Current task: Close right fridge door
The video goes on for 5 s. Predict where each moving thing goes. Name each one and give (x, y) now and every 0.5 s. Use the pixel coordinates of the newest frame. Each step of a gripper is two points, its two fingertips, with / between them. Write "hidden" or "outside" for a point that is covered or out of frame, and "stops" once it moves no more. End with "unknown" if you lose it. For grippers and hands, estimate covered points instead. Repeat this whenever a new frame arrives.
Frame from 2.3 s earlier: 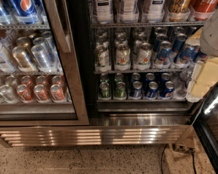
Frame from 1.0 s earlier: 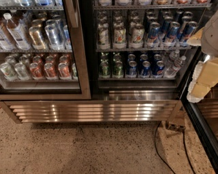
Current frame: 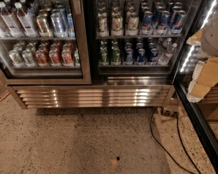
steel-framed glass fridge door: (201, 85) (195, 71) (184, 58) (143, 53) (102, 48) (110, 50) (117, 53) (104, 57) (101, 62) stops
robot gripper with yellow fingers: (191, 100)/(187, 42) (190, 100)/(186, 42) (189, 100)/(185, 42) (190, 100)/(186, 42) (190, 100)/(186, 42) (190, 100)/(186, 42) (190, 100)/(186, 42) (190, 100)/(186, 42) (190, 100)/(186, 41) (189, 97)/(185, 40) (184, 87)/(182, 36)

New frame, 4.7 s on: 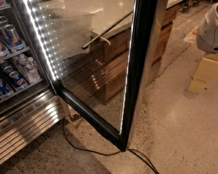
steel-framed glass fridge door: (101, 62) (101, 62) (101, 62) (102, 62) (101, 62) (101, 62) (125, 63) (140, 64) (114, 60) (131, 56) (136, 56)
robot gripper with yellow fingers: (188, 97)/(185, 40) (182, 82)/(180, 33) (175, 67)/(175, 22) (171, 67)/(171, 24) (161, 71)/(161, 29) (157, 74)/(158, 35) outside outside (157, 75)/(156, 36) (156, 75)/(154, 36) (155, 75)/(153, 36)

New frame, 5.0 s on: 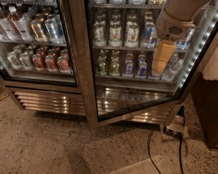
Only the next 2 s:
steel-framed glass fridge door: (136, 56) (140, 57) (151, 59) (153, 62) (155, 63)
robot gripper with yellow fingers: (155, 75)/(153, 36) (154, 69)/(152, 44) (154, 60)/(151, 55) (154, 61)/(151, 57) (154, 62)/(150, 58)

